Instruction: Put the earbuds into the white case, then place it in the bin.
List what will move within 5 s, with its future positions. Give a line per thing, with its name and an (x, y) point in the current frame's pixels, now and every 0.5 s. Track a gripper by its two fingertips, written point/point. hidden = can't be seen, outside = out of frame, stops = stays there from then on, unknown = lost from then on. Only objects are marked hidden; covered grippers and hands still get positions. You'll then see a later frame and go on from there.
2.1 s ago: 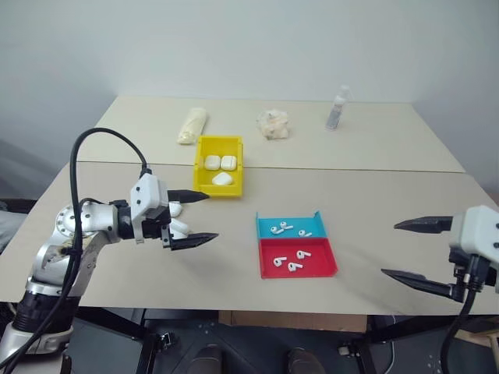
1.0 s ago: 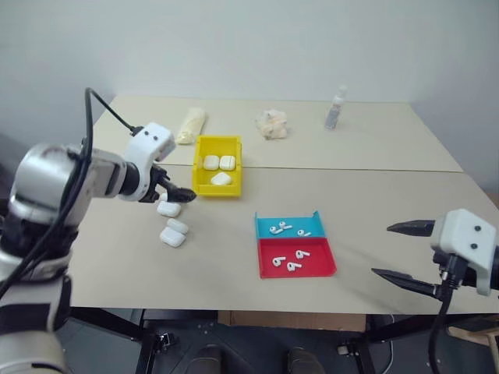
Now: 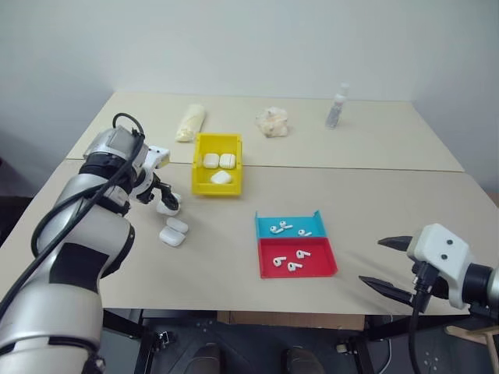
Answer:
white earbud case: (170, 205) (170, 205) (170, 204) (167, 197) (170, 171) (221, 171) (228, 193) (236, 215) (238, 217) stops
left gripper: (165, 196)/(178, 209) (161, 199)/(182, 212) (160, 201)/(182, 214) (159, 197)/(177, 209) (164, 174)/(179, 187) (218, 168)/(235, 189) (225, 186)/(243, 211) (232, 204)/(251, 234) (234, 207)/(252, 236) stops
right gripper: (377, 242)/(359, 277) (379, 244)/(359, 277) (380, 243)/(359, 276) (380, 243)/(360, 276) (379, 236)/(362, 272) (353, 219)/(355, 265) (326, 231)/(329, 267) (299, 242)/(303, 270) (294, 252)/(297, 273) (292, 256)/(294, 273) (290, 260)/(292, 272)

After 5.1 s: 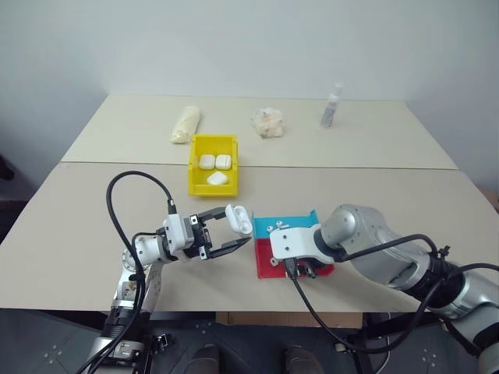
white earbud case: (239, 220) (240, 221) (240, 221) (252, 217) (267, 212) (274, 210) (274, 207) (272, 209) (256, 222) (237, 240) (241, 244)
white earbud: hidden hidden hidden hidden (324, 128) (299, 158) (278, 189) (276, 196) (259, 215) (239, 233) (243, 236)
left gripper: (235, 210)/(253, 238) (236, 210)/(253, 238) (236, 210)/(253, 238) (249, 205)/(266, 239) (265, 199)/(282, 239) (272, 196)/(289, 238) (271, 195)/(288, 235) (269, 197)/(286, 236) (253, 211)/(268, 247) (234, 230)/(246, 261) (238, 234)/(250, 264)
right gripper: (290, 260)/(292, 272) (290, 262)/(291, 271) (289, 263)/(291, 270) (302, 206)/(300, 216) (319, 134)/(312, 150) (296, 150)/(290, 166) (274, 180)/(271, 196) (276, 183)/(273, 207) (285, 183)/(283, 213) (288, 192)/(291, 211) (279, 207)/(285, 222)

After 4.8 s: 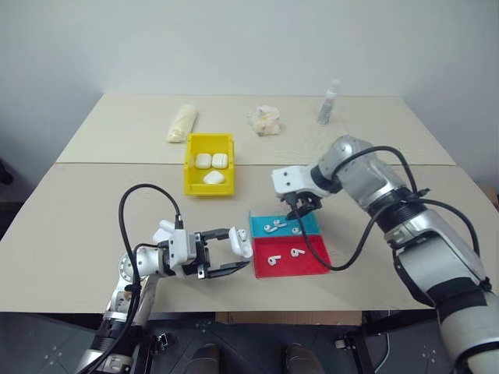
white earbud case: (241, 242) (242, 246) (242, 247) (241, 247) (240, 247) (242, 244) (262, 209) (278, 201) (281, 203) stops
white earbud: (242, 235) (243, 238) (243, 239) (242, 239) (241, 239) (243, 236) (264, 201) (281, 192) (285, 194) stops
white earbud: (285, 226) (285, 226) (285, 226) (285, 226) (285, 226) (281, 224) (302, 141) (313, 176) (298, 196) (293, 205) (292, 211)
left gripper: (238, 232)/(250, 263) (239, 236)/(250, 265) (239, 237)/(250, 266) (238, 237)/(249, 266) (237, 237)/(248, 266) (239, 234)/(249, 263) (258, 201)/(277, 231) (274, 192)/(292, 228) (278, 192)/(295, 231) stops
right gripper: (281, 203)/(286, 218) (277, 214)/(282, 227) (275, 220)/(280, 230) (276, 221)/(280, 229) (276, 221)/(279, 228) (278, 221)/(281, 227) (304, 133)/(297, 145) (314, 167)/(306, 183) (299, 188)/(292, 203) (294, 196)/(287, 211) (297, 196)/(289, 213)

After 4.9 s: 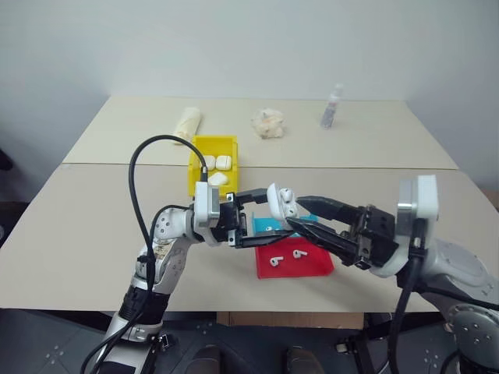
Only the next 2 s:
white earbud case: (283, 203) (292, 208) (296, 192) (278, 169) (259, 145)
white earbud: (287, 195) (295, 199) (299, 185) hidden hidden
white earbud: (291, 210) (299, 213) (304, 197) hidden hidden
left gripper: (280, 193)/(297, 231) (288, 197)/(301, 230) (292, 184)/(300, 213) (271, 162)/(284, 187) (249, 139)/(267, 161)
right gripper: (296, 199)/(285, 219) (304, 184)/(302, 189) (277, 207)/(275, 211) (296, 189)/(294, 193) (314, 171)/(312, 175)

